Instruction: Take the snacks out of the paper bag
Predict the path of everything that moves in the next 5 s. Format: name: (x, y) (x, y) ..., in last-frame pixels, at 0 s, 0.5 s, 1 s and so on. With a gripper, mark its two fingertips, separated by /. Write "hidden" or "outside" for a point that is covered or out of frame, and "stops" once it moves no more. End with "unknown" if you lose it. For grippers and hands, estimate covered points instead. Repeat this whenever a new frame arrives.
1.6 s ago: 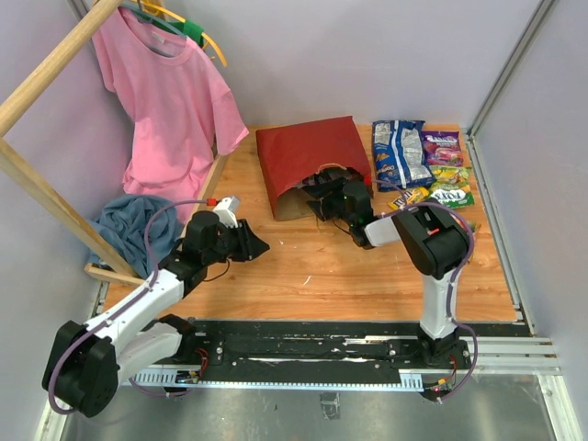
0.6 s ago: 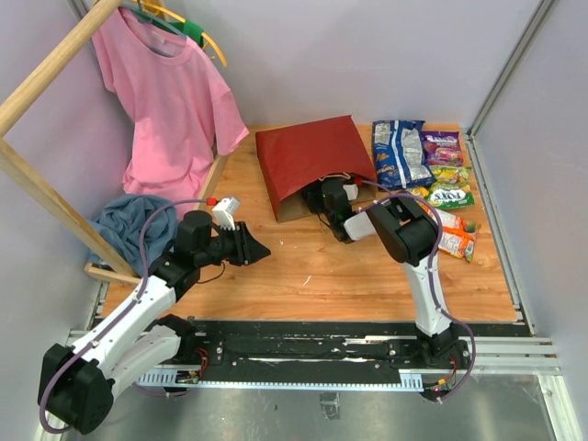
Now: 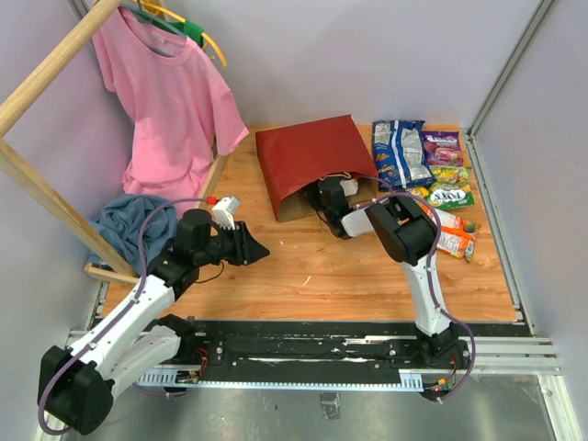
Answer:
purple Fox's candy packet: hidden hidden (308, 217) (343, 244) (392, 263) (397, 250) (389, 257) (388, 260) (387, 254) (388, 245) (389, 243)
robot's left gripper: (264, 250)/(269, 251) (264, 243)/(270, 244) (264, 238)/(270, 240) (266, 242)/(274, 244) (270, 246)/(277, 248) (268, 245)/(276, 247) (267, 245)/(275, 246) (269, 244)/(278, 244) (279, 256)/(295, 257) (288, 256)/(307, 256) (287, 245)/(308, 245)
robot's right gripper: (302, 185)/(302, 186) (301, 191)/(301, 191) (317, 225)/(317, 225) (356, 233)/(357, 233) (406, 254)/(407, 254) (396, 226)/(397, 226) (362, 236)/(382, 238) (374, 246)/(393, 252) (377, 258)/(396, 265) (379, 242)/(395, 250) (351, 213)/(372, 222)

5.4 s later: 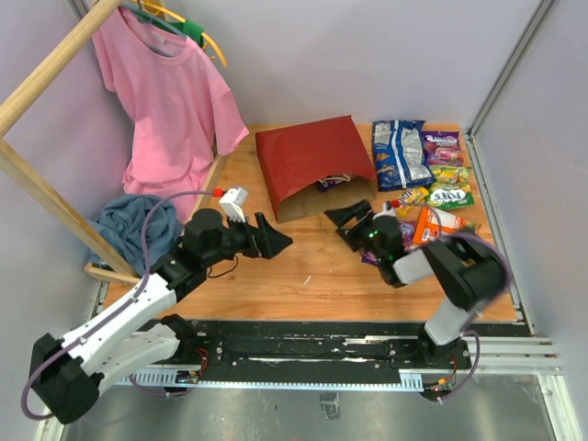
purple Fox's candy packet: (389, 243) (389, 243) (389, 243) (387, 242) (385, 240) (385, 234) stops
green Fox's candy packet: hidden hidden hidden hidden hidden hidden hidden hidden (327, 205) (336, 235) (345, 255)
robot's left gripper: (271, 235)/(292, 239) (257, 243)/(277, 248) (255, 250)/(275, 257) (256, 251)/(275, 259) (257, 252)/(275, 259) (257, 252)/(276, 260) (257, 253)/(276, 260) (256, 252)/(276, 258) (253, 247)/(275, 253) (285, 238)/(305, 264) (318, 236)/(328, 271)
robot's right gripper: (326, 210)/(336, 228) (310, 193)/(312, 210) (317, 188)/(317, 198) (317, 177)/(317, 186) (320, 175)/(320, 185) (319, 167)/(319, 175) (319, 170)/(319, 170) (316, 183)/(316, 183) (325, 212)/(326, 212) (344, 224)/(344, 225) (345, 245)/(346, 245)

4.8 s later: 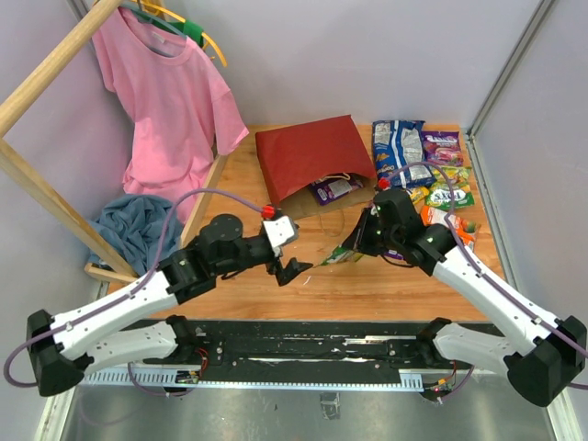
green Fox's candy packet: (342, 255) (347, 255) hidden (308, 245) (235, 230) (241, 234) (238, 243) (234, 246) (231, 241) (228, 242) (224, 245)
robot's left gripper: (300, 229)/(314, 264) (332, 247)/(341, 279) (343, 247)/(344, 248) (305, 235)/(305, 236) (236, 222)/(236, 222) (231, 229)/(231, 229) (216, 255)/(216, 255) (213, 255)/(213, 255) (213, 251)/(213, 250) (208, 254)/(208, 254) (202, 259)/(203, 232)
robot's right gripper: (344, 244)/(344, 244) (347, 242)/(348, 242) (345, 242)/(346, 242) (370, 218)/(390, 233) (369, 220)/(389, 235) (369, 222)/(388, 236) (366, 226)/(385, 241) (364, 233)/(384, 249) (362, 234)/(381, 251) (359, 234)/(378, 250) (356, 233)/(375, 251)

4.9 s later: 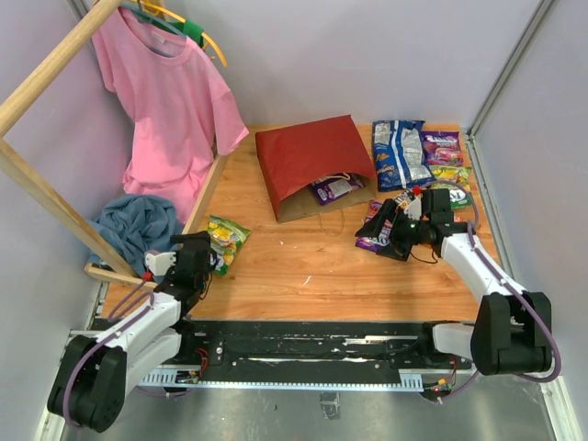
robot's left gripper: (202, 259)/(203, 232) (212, 261)/(219, 235) (241, 279)/(255, 256) (261, 256)/(282, 241) (230, 252)/(248, 237) (214, 251)/(231, 232) (213, 242)/(232, 226) (214, 244)/(234, 230) (216, 246)/(237, 233) stops
robot's right gripper: (357, 234)/(375, 251) (351, 228)/(366, 242) (340, 233)/(358, 246) (342, 233)/(362, 246) (342, 233)/(361, 246) (342, 226)/(352, 235) (342, 208)/(348, 217) (341, 191)/(345, 199) (340, 190)/(344, 198) (337, 191)/(337, 192) (338, 192)/(338, 193)

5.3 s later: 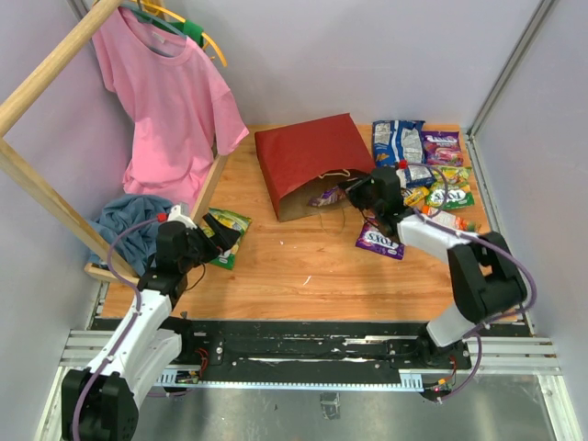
purple candy packet with white labels: (332, 194) (360, 211) (398, 256) (434, 296) stops
robot's right gripper: (340, 184)/(340, 185) (369, 204)/(369, 204) (429, 248)/(430, 248) (446, 267)/(447, 267) (424, 263)/(453, 285) (416, 287)/(438, 302) (420, 280)/(429, 286) (423, 283)/(426, 285) (421, 278)/(422, 278) (403, 270)/(427, 280) (407, 288)/(427, 295)

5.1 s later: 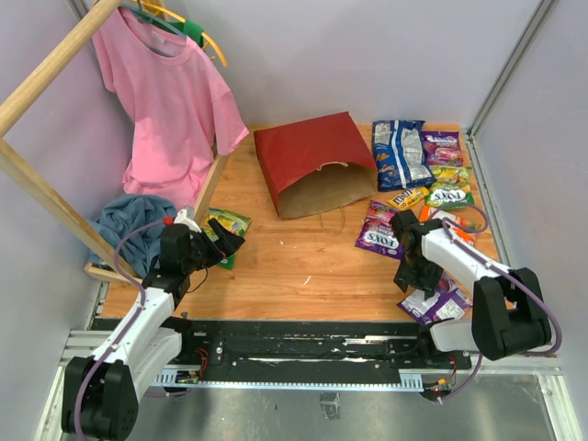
purple candy packet with white labels: (435, 298) (437, 296) (426, 277) (430, 258) (433, 263) (431, 269) (433, 266) (433, 266) (436, 262) stops
robot's left gripper: (222, 250)/(242, 238) (222, 250)/(242, 238) (222, 250)/(242, 238) (221, 248)/(242, 236) (222, 248)/(242, 236) (223, 249)/(244, 237) (228, 248)/(248, 237) (228, 248)/(247, 239) (231, 242)/(249, 235) stops
robot's right gripper: (408, 291)/(426, 297) (417, 298)/(418, 298) (412, 264)/(413, 264) (422, 237)/(423, 237) (421, 252)/(422, 253) (398, 234)/(424, 254) (335, 223)/(354, 234) (298, 177)/(304, 189) (303, 154)/(305, 167) (315, 141)/(315, 158) (308, 132)/(313, 150)

